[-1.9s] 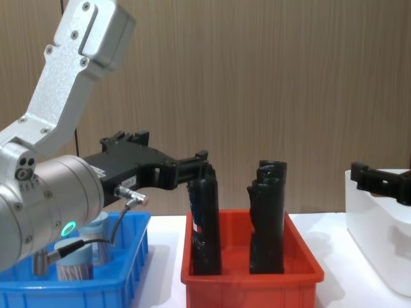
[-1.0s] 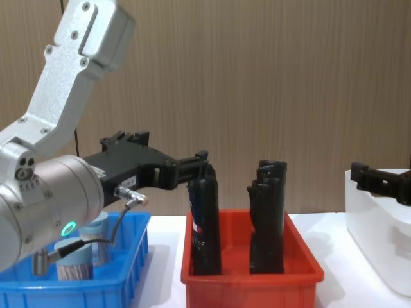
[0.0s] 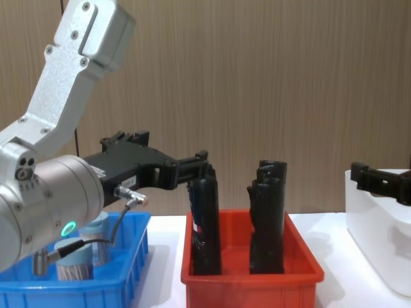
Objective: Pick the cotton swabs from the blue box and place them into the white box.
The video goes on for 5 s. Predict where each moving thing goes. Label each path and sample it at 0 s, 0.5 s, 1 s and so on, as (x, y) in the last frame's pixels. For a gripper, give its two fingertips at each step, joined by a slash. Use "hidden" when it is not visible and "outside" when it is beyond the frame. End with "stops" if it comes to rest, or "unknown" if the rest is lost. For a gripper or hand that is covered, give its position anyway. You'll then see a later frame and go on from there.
clear swab jar with blue lid: (74, 266) (74, 266) (74, 266) (74, 266) (74, 266) (74, 266) (74, 266) (75, 266) (76, 264) (81, 251) (96, 215)
left gripper: (205, 162)/(145, 139) (194, 167)/(135, 146) (154, 180)/(95, 164) (112, 197)/(53, 189) (96, 211)/(38, 207) (90, 225)/(34, 223) (98, 237)/(45, 234) (107, 247)/(57, 242) (105, 253)/(62, 246) (103, 239)/(72, 234) (118, 201)/(87, 195)

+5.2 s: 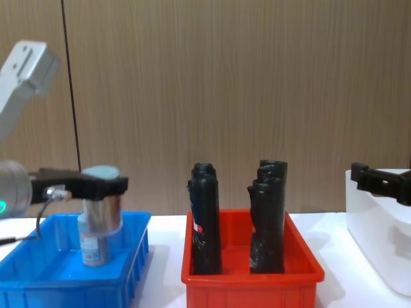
clear swab jar with blue lid: (102, 201) (146, 167) (187, 151) (209, 137) (227, 128) (245, 122) (253, 120) stops
left gripper: (125, 185)/(93, 180) (166, 149)/(134, 144) (207, 131)/(175, 127) (230, 114)/(197, 112) (249, 103)/(216, 103) (266, 97)/(233, 97) (274, 94)/(240, 95) stops
right gripper: (354, 173)/(410, 160) (354, 173)/(410, 160) (354, 173)/(410, 160) (354, 173)/(410, 160) (354, 173)/(410, 160) (354, 173)/(410, 160) (354, 173)/(410, 160) (340, 173)/(398, 159) (320, 169)/(376, 155) (297, 162)/(351, 149) (272, 155)/(325, 145)

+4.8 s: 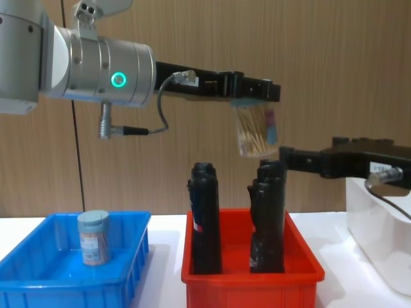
clear swab jar with blue lid: (255, 119) (255, 119) (255, 119) (255, 119) (255, 119) (252, 118) (248, 118) (262, 128) (277, 138) (292, 148) (351, 155)
right gripper: (283, 157)/(336, 145) (256, 153)/(308, 144) (240, 151)/(292, 142) (233, 150)/(283, 141) (231, 147)/(277, 139) (229, 144)/(269, 137) (227, 141)/(260, 135) (239, 151)/(272, 145) (251, 160)/(285, 155) (263, 170)/(297, 166) (329, 175)/(362, 172)

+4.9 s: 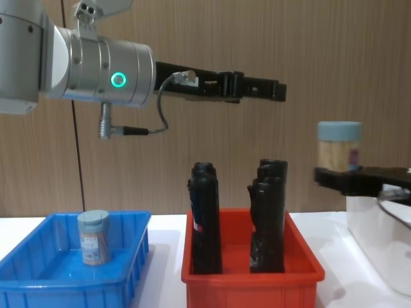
clear swab jar with blue lid: (339, 156) (397, 152) (410, 173) hidden hidden hidden hidden hidden hidden hidden hidden
left gripper: (283, 92)/(236, 96) (283, 92)/(236, 96) (283, 92)/(236, 96) (283, 92)/(236, 96) (283, 92)/(236, 96) (283, 92)/(236, 96) (283, 92)/(236, 96) (283, 92)/(236, 96) (283, 92)/(236, 96) (263, 116)/(214, 111) (242, 139)/(191, 127)
right gripper: (317, 176)/(350, 173) (376, 171)/(410, 168) (405, 187)/(410, 185) (406, 202)/(410, 199) (408, 216)/(410, 212) (410, 196)/(410, 191) outside outside outside outside (373, 159)/(410, 149)

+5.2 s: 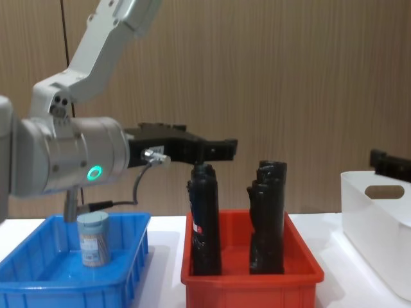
left gripper: (234, 149)/(182, 133) (213, 159)/(156, 138) (206, 162)/(146, 139) stops
right gripper: (373, 159)/(410, 149) (358, 170)/(410, 158) (354, 172)/(410, 160) (354, 172)/(410, 160) (353, 174)/(410, 162) (337, 186)/(391, 175) (309, 193)/(357, 182) (289, 198)/(334, 187) (272, 202)/(314, 192) (258, 206)/(298, 197) (255, 208)/(296, 199)

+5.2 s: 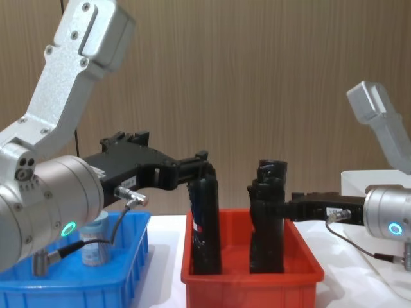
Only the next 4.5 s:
black garbage bag roll: (266, 234) (267, 233) (267, 229) (268, 207) (272, 166) (297, 114) (349, 96) (401, 112) hidden hidden
right gripper: (254, 209)/(295, 200) (254, 208)/(288, 200) (255, 205)/(278, 198) (258, 184)/(279, 178) (264, 142)/(286, 138) (288, 91)/(311, 87) (339, 73)/(362, 70) (399, 86)/(403, 83) outside outside

